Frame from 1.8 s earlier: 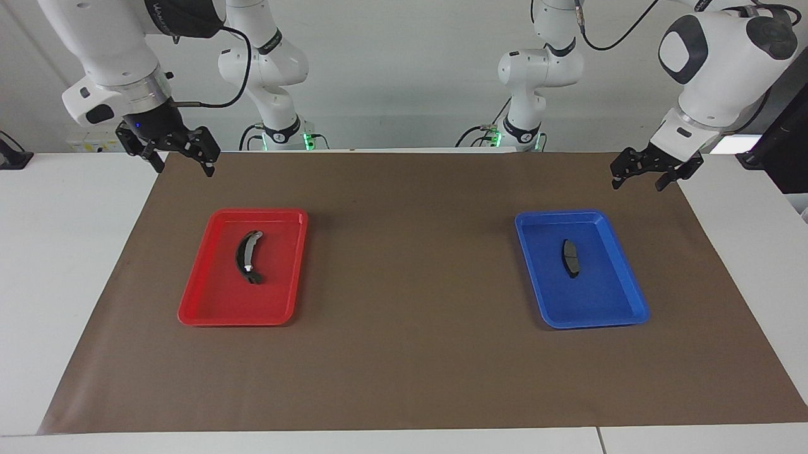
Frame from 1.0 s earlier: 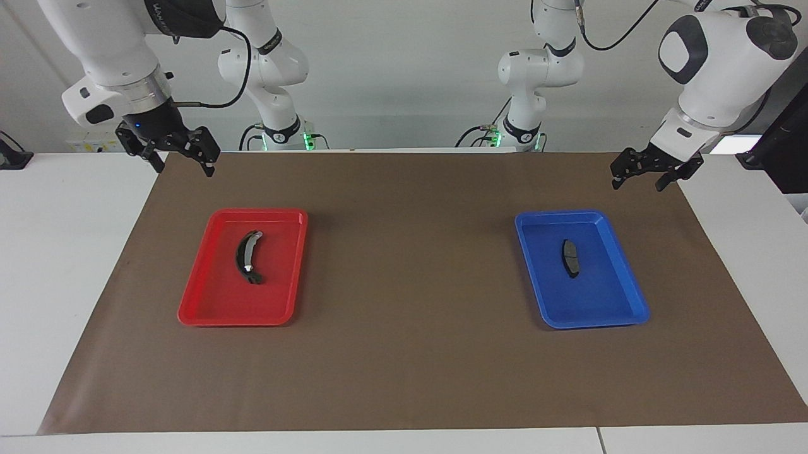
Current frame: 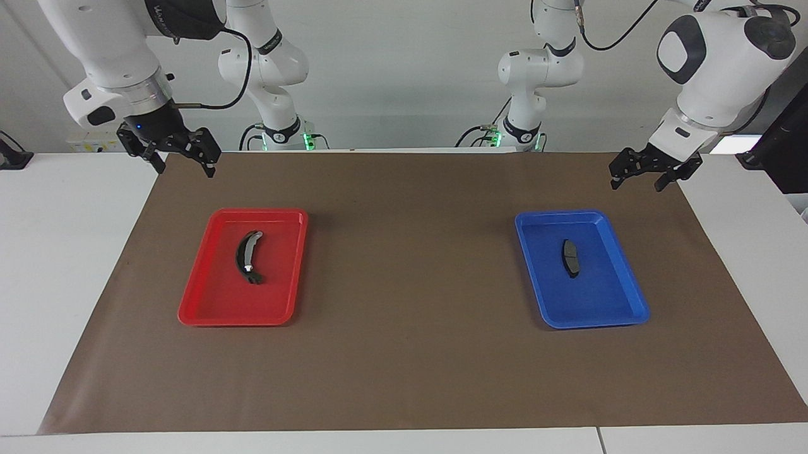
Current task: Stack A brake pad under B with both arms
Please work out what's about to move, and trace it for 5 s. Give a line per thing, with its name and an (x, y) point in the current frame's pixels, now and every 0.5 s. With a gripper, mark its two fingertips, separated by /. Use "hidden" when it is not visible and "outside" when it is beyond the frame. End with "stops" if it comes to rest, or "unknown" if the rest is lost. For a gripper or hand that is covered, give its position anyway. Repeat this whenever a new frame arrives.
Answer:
curved black and grey brake pad: (249, 257) (249, 257) (249, 257) (249, 257) (249, 257) (249, 257) (245, 257) (254, 256) (263, 255) (279, 252) (344, 248)
small dark flat brake pad: (571, 257) (571, 257) (571, 257) (571, 257) (573, 256) (576, 255) (514, 253) (455, 260) (425, 269) stops
robot's left gripper: (618, 185)/(659, 186) (606, 207)/(647, 209) (577, 242)/(613, 244) (560, 254)/(592, 256) (565, 258)/(579, 259) (568, 252)/(583, 253) (507, 250)/(522, 249) (438, 259)/(452, 258) (414, 269)/(431, 269) (439, 260)/(474, 258) (544, 232)/(583, 231)
robot's right gripper: (163, 170)/(209, 174) (173, 194)/(217, 198) (213, 230)/(252, 228) (223, 259)/(258, 253) (227, 260)/(260, 254) (237, 258)/(258, 254) (236, 259)/(252, 258) (241, 255)/(257, 254) (251, 255)/(268, 254) (266, 251)/(284, 250) (337, 245)/(354, 245)

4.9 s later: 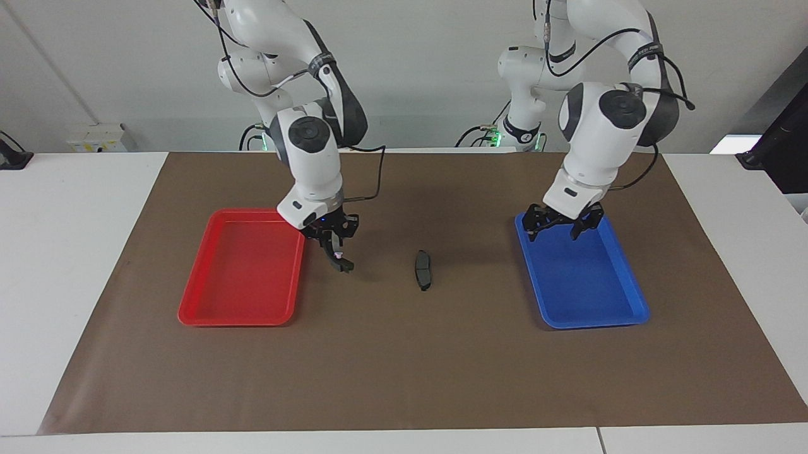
curved black and grey brake pad: (336, 246) (396, 259) (413, 263) (418, 264) stops
robot's left gripper: (534, 237)/(573, 236) (589, 202)/(629, 204) (608, 184)/(650, 186) stops
robot's right gripper: (326, 245)/(343, 244) (382, 257)/(399, 258) (396, 261)/(412, 262) (404, 262)/(420, 263) (405, 265)/(420, 265) (405, 266)/(421, 267) (400, 266)/(428, 267) (367, 262)/(404, 266) (254, 235)/(295, 243) (172, 203)/(215, 210) (165, 168)/(210, 173)

